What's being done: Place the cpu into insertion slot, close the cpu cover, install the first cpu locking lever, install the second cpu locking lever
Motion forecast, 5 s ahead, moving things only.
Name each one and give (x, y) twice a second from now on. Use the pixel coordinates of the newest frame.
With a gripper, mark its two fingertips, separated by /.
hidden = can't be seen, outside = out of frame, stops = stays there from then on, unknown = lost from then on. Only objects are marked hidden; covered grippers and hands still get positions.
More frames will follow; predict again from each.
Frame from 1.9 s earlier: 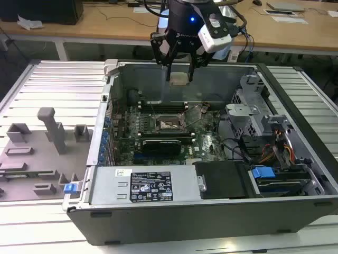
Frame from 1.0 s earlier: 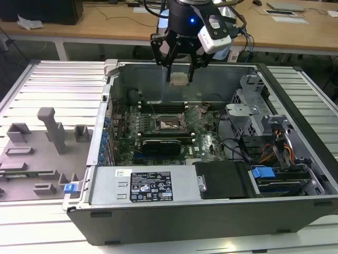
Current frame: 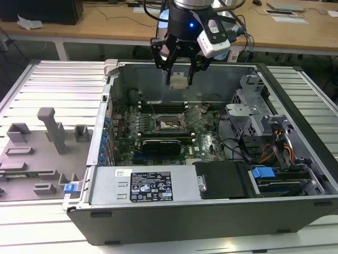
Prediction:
silver square CPU: (179, 83) (179, 85) (179, 87) (179, 89) (178, 91) (178, 92) (178, 95) (178, 98) (177, 99) (176, 100) (176, 102)
gripper: (188, 84)/(170, 84) (188, 86)/(170, 85) (188, 88)/(170, 88) (188, 90)/(170, 89) (188, 92)/(170, 91) (188, 93)/(170, 93) (187, 96)/(170, 96) (187, 98)/(169, 98) (187, 101)/(169, 101) (187, 103)/(169, 101) (186, 105)/(169, 101)

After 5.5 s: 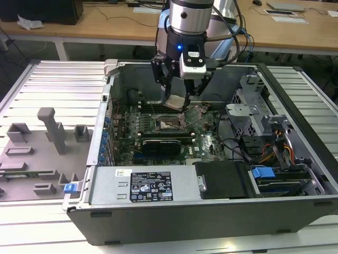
gripper: (185, 106)/(169, 101) (185, 107)/(169, 100) (184, 108)/(170, 100) (183, 109)/(170, 100) (182, 110)/(171, 100) (181, 111)/(171, 100) (180, 112)/(172, 101) (179, 113)/(173, 101) (178, 113)/(174, 102) stops

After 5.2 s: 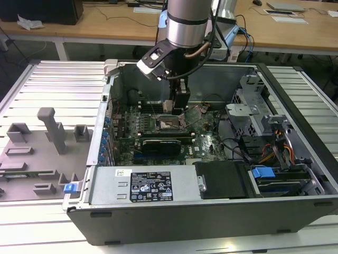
silver square CPU: (173, 107) (172, 108) (172, 110) (172, 111) (172, 113) (172, 114) (172, 115) (171, 117) (170, 119) stops
gripper: (176, 114)/(174, 103) (176, 115)/(174, 103) (176, 117)/(174, 106) (176, 120)/(174, 108) (176, 121)/(174, 109) (175, 121)/(174, 110) (175, 122)/(173, 111) (174, 123)/(173, 112) (173, 126)/(171, 115) (172, 128)/(171, 117) (172, 129)/(170, 118)

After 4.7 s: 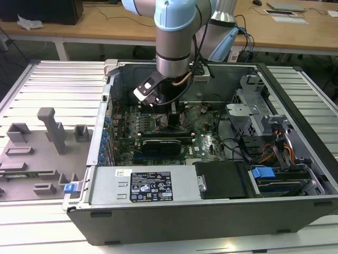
gripper: (172, 128)/(171, 117) (172, 129)/(170, 118) (172, 129)/(170, 118) (172, 129)/(170, 117) (172, 126)/(170, 113) (172, 126)/(170, 113) (172, 125)/(171, 116) (171, 120)/(171, 120) (171, 120)/(171, 120) (171, 118)/(171, 118) (172, 112)/(172, 112)

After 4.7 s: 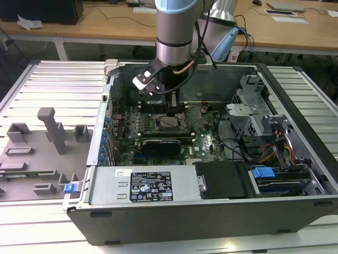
gripper: (171, 116)/(171, 116) (172, 111)/(172, 111) (172, 111)/(172, 110) (172, 110)/(172, 110) (172, 110)/(172, 110) (172, 110)/(172, 110) (174, 110)/(174, 110) (177, 110)/(177, 110) (180, 110)/(180, 110) (184, 110)/(184, 110) (188, 110)/(188, 110)

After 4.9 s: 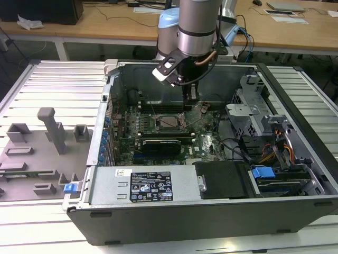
gripper: (188, 110)/(188, 110) (188, 110)/(188, 110) (189, 109)/(189, 109) (191, 109)/(191, 109) (194, 109)/(194, 109) (196, 109)/(196, 109) (198, 109)/(198, 109) (202, 109)/(202, 109) (206, 109)/(206, 109) (207, 112)/(207, 111) (206, 114)/(206, 114)

